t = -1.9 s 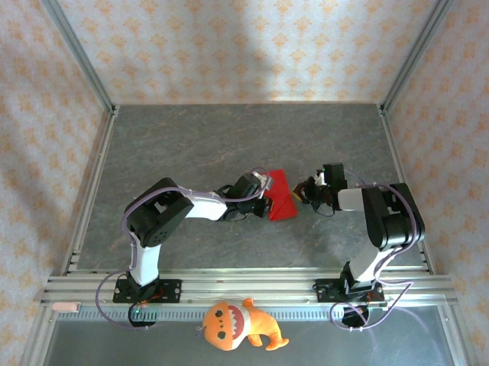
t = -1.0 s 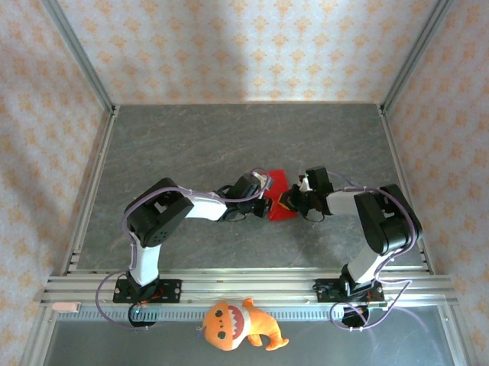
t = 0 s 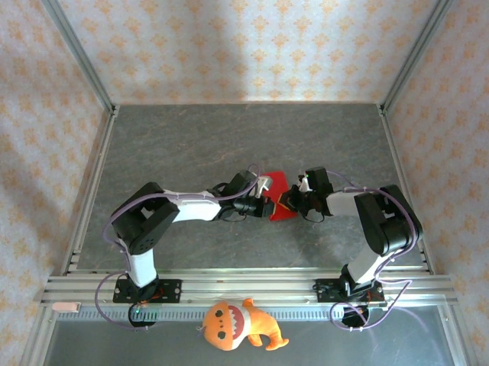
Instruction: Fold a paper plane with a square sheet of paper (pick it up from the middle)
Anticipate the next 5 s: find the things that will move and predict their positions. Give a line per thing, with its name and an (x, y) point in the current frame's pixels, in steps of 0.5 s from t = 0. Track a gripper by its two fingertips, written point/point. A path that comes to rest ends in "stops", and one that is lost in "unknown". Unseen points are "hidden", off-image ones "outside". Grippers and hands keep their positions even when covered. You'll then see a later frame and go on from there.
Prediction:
robot's left gripper: (274, 209)/(274, 209) (277, 212)/(278, 212) (275, 215)/(276, 215) (274, 219)/(275, 219) (275, 214)/(276, 214) (280, 212)/(281, 213) (276, 217)/(276, 217) (269, 222)/(269, 222) (274, 213)/(275, 214) (276, 217)/(277, 217) (267, 224)/(267, 224)

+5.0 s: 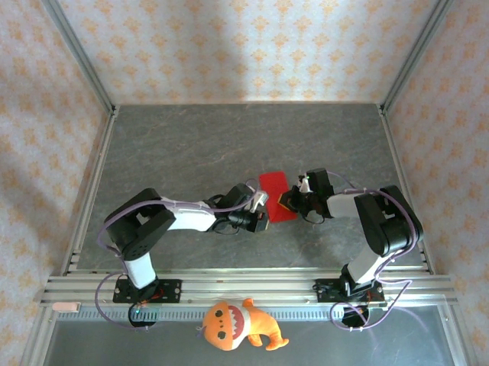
robot's left gripper: (267, 224)/(267, 224) (282, 207)/(282, 207) (278, 214)/(279, 214) (272, 221)/(272, 221) (269, 221)/(270, 221) (271, 222)/(271, 222) (267, 223)/(267, 223) (262, 221)/(263, 221) (272, 217)/(272, 217) (261, 224)/(261, 224) (275, 210)/(275, 210)

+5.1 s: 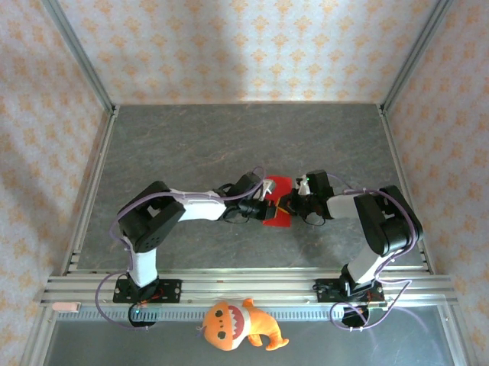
robot's left gripper: (276, 213)/(276, 213) (264, 225)/(264, 225) (267, 218)/(267, 218) (272, 216)/(272, 216) (271, 216)/(271, 216) (272, 216)/(272, 216) (280, 226)/(280, 226) (280, 205)/(280, 205) (275, 213)/(275, 213) stops
robot's right gripper: (278, 206)/(278, 206) (278, 206)/(278, 206) (278, 206)/(278, 206) (278, 206)/(278, 206) (278, 208)/(278, 208) (291, 199)/(291, 199) (296, 193)/(299, 195) (293, 207)/(299, 211) (287, 217)/(294, 222) (283, 211)/(289, 216) (279, 203)/(285, 208)

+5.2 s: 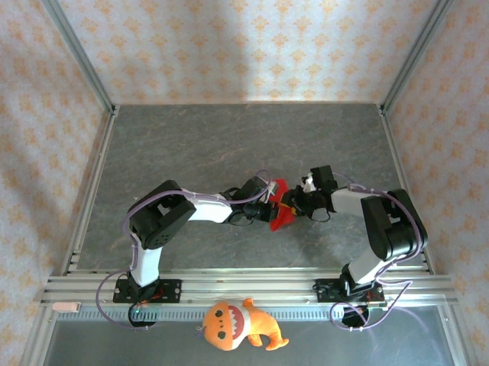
red paper sheet: (277, 204) (279, 204) (283, 196) (310, 182) (309, 178) (286, 191) (273, 198) stops
robot's left gripper: (277, 213)/(277, 213) (277, 213)/(277, 213) (274, 202)/(278, 203) (236, 185)/(248, 185) (210, 186)/(227, 182) (193, 186)/(217, 180) (210, 191)/(229, 188) (248, 200)/(256, 198) (254, 205)/(263, 202) (261, 205)/(269, 202) (265, 203)/(271, 200)
robot's right gripper: (280, 203)/(285, 207) (283, 201)/(285, 203) (288, 193)/(288, 193) (310, 182)/(310, 182) (310, 179)/(310, 179) (283, 192)/(284, 192) (256, 189)/(268, 190) (278, 196)/(280, 197) (282, 200)/(284, 201) stops

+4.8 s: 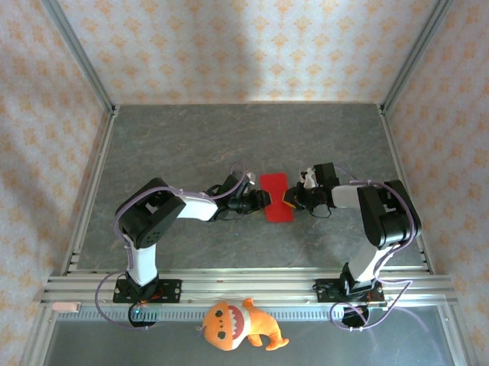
red paper sheet: (277, 197) (277, 197) (277, 197) (277, 197) (277, 197) (275, 197) (266, 197) (261, 197) stops
robot's left gripper: (264, 204)/(271, 201) (263, 203)/(271, 199) (262, 203)/(271, 197) (262, 204)/(271, 198) (263, 204)/(268, 200) (265, 203)/(266, 202) (259, 200)/(259, 200) (254, 198)/(254, 198) stops
robot's right gripper: (282, 200)/(284, 201) (282, 200)/(284, 201) (283, 200)/(284, 201) (283, 200)/(284, 201) (283, 200)/(284, 201) (283, 200)/(285, 201) (283, 198)/(288, 201) (260, 213)/(268, 209) (253, 223)/(263, 214) (257, 216)/(263, 211) (258, 215)/(262, 212)

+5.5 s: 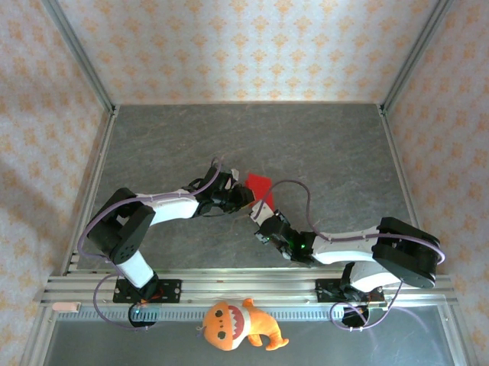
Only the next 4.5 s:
red paper sheet: (259, 198) (257, 200) (257, 204) (257, 207) stops
robot's left gripper: (251, 201)/(254, 199) (234, 188)/(243, 184) (245, 187)/(249, 186) (252, 184)/(252, 184) (248, 195)/(248, 195) stops
robot's right gripper: (259, 215)/(260, 214) (249, 218)/(249, 217) (252, 216)/(252, 216) (251, 221)/(252, 221) (251, 222)/(252, 222) (252, 218)/(252, 218) (256, 217)/(256, 217) (257, 213)/(257, 213) (256, 216)/(256, 216) (258, 217)/(258, 217)

